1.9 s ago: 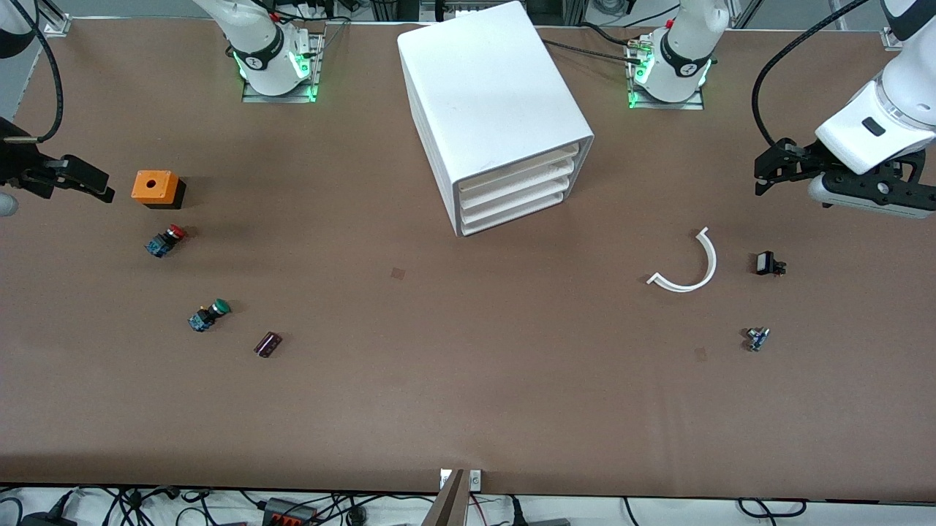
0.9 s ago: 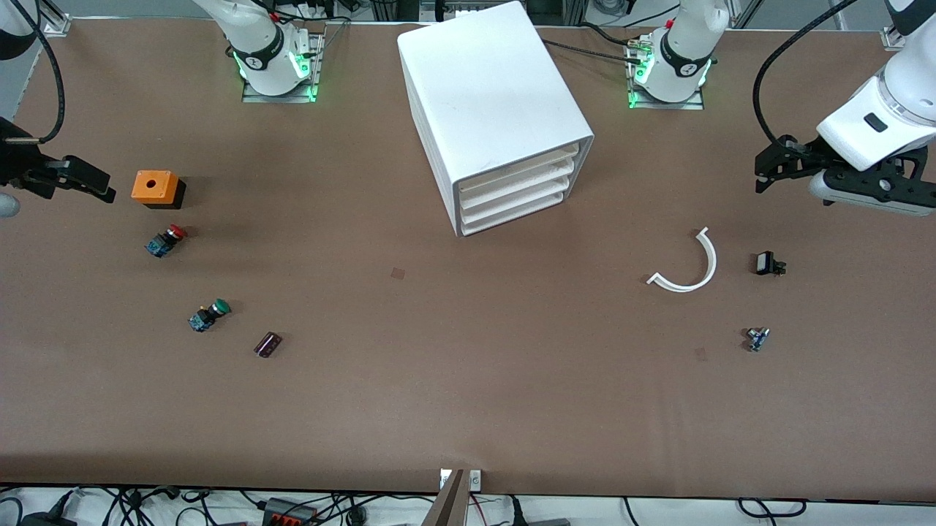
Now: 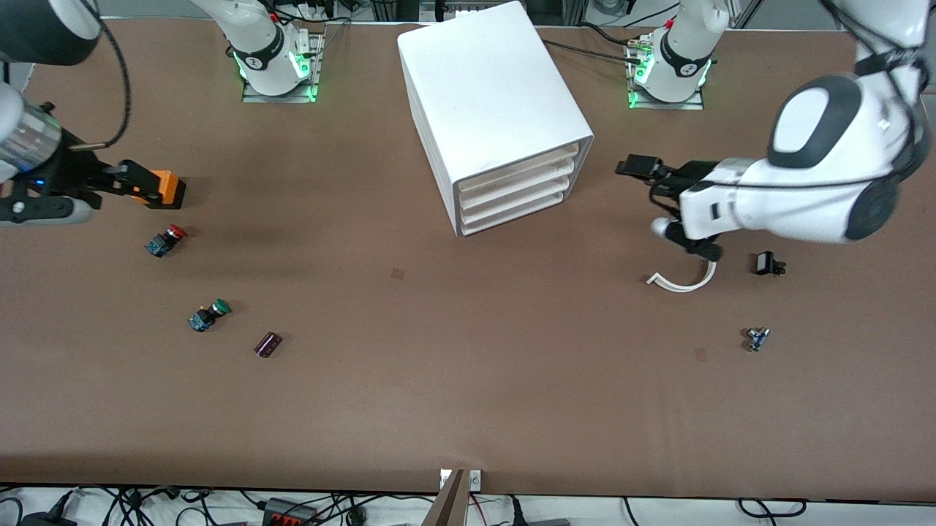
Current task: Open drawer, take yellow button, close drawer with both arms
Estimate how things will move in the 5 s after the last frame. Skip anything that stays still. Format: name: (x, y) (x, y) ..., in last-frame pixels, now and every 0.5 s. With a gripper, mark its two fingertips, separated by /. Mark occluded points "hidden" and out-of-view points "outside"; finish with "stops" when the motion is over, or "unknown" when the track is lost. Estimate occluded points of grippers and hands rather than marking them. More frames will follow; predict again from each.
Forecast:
white drawer: (494, 107) (494, 107) (494, 107) (494, 107) (501, 122) (510, 143) (518, 162) (522, 171) stops
robot's left gripper: (618, 168)/(652, 188) (562, 159)/(581, 186) (541, 166)/(548, 187) (541, 160)/(545, 177) (537, 156)/(538, 162) (544, 171)/(545, 176) (564, 212)/(564, 217) (583, 219)/(587, 238) (635, 200)/(664, 224) (687, 226)/(731, 248) (695, 252)/(742, 269)
robot's right gripper: (102, 204)/(158, 202) (150, 225)/(203, 218) (172, 238)/(225, 229) (172, 240)/(225, 231) (187, 239)/(240, 229) (192, 240)/(245, 230) (259, 262)/(313, 248) (354, 261)/(407, 247) (446, 238)/(497, 224) (493, 227)/(539, 215) (504, 216)/(548, 203)

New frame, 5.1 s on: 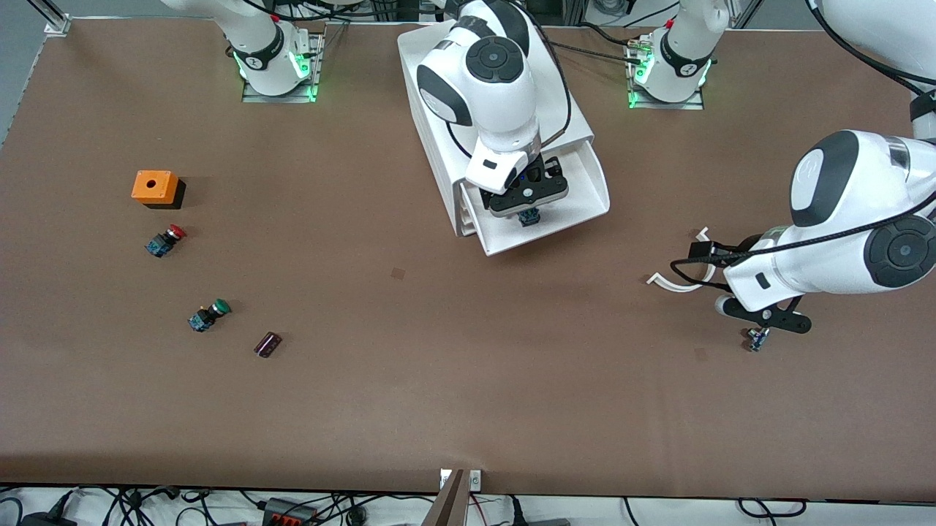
white drawer: (522, 171) (522, 171) (522, 171) (522, 171) (522, 171) (522, 171) (519, 164) (496, 111) stops
yellow push button: (524, 205) (524, 205) (524, 205) hidden hidden hidden (302, 292) (314, 283) stops
robot's left gripper: (695, 256)/(743, 268) (691, 258)/(740, 265) (689, 258)/(738, 265) (689, 258)/(738, 265) (673, 271)/(723, 274) (589, 279)/(633, 271) (537, 245)/(577, 234) (518, 206)/(558, 196) (514, 195)/(553, 184) (513, 190)/(553, 179) (530, 203)/(573, 194)
robot's right gripper: (504, 213)/(545, 200) (511, 212)/(536, 204) (514, 212)/(533, 206) (516, 217)/(536, 211) (397, 268)/(420, 266) (305, 298)/(326, 296) (287, 298)/(305, 295) (303, 287)/(320, 285) (308, 281)/(324, 279) (299, 287)/(327, 285) (243, 294)/(286, 293)

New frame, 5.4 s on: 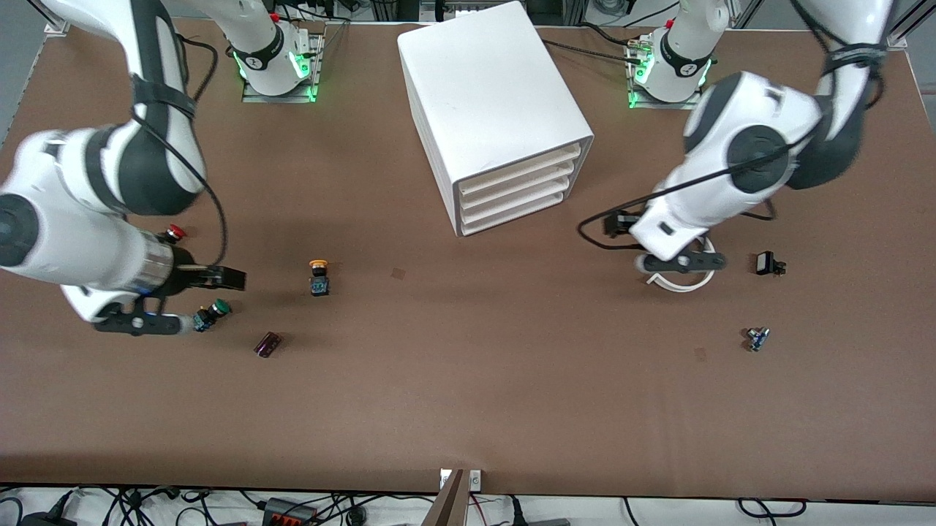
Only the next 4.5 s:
robot's left gripper: (615, 233)/(662, 232) (718, 217)/(775, 226) (770, 179)/(832, 189) (765, 178)/(825, 188) stops
robot's right gripper: (190, 282)/(238, 285) (115, 269)/(166, 277) (55, 251)/(108, 262) (13, 230)/(69, 239) (30, 224)/(86, 230) (45, 197)/(99, 202) stops

